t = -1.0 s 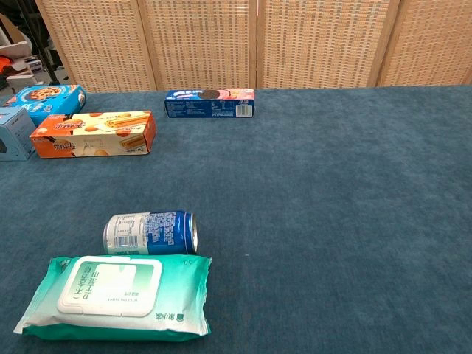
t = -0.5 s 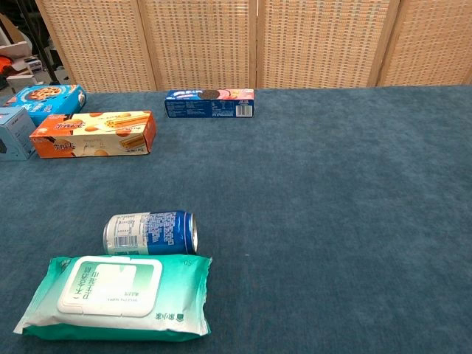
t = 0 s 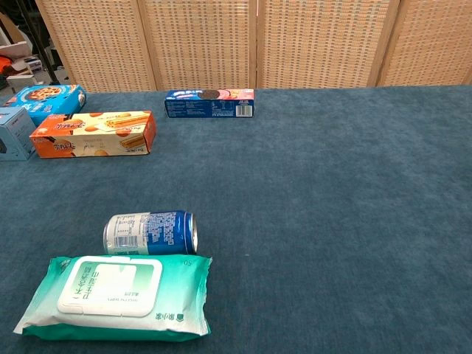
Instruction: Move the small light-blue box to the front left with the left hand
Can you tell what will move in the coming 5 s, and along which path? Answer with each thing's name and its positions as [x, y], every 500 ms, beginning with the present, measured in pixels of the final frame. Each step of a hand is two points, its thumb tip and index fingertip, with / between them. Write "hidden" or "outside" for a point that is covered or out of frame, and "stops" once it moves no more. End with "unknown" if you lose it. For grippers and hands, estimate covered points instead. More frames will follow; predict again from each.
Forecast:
small light-blue box: [10, 133] [10, 133] [10, 133] [12, 136] [13, 91] [4, 159] [2, 186] [5, 191] [9, 193] [6, 191] [2, 203]
left robot hand: outside outside [0, 134]/[15, 91] [9, 142]/[24, 98] [0, 105]/[14, 65] [0, 176]/[6, 129] outside outside outside [0, 206]/[10, 159] outside

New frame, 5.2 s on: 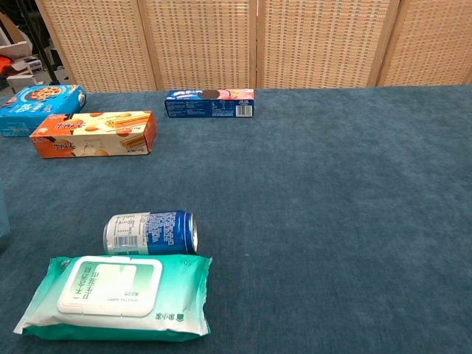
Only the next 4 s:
small light-blue box: [0, 209] [3, 209] [8, 198] [8, 196] [5, 193] [0, 211] [1, 226] [5, 201] [12, 190]
left robot hand: outside [0, 200]/[13, 154] [0, 173]/[8, 126] [0, 197]/[7, 149] [0, 209]/[15, 161] outside outside [0, 186]/[22, 135] [0, 142]/[31, 100]

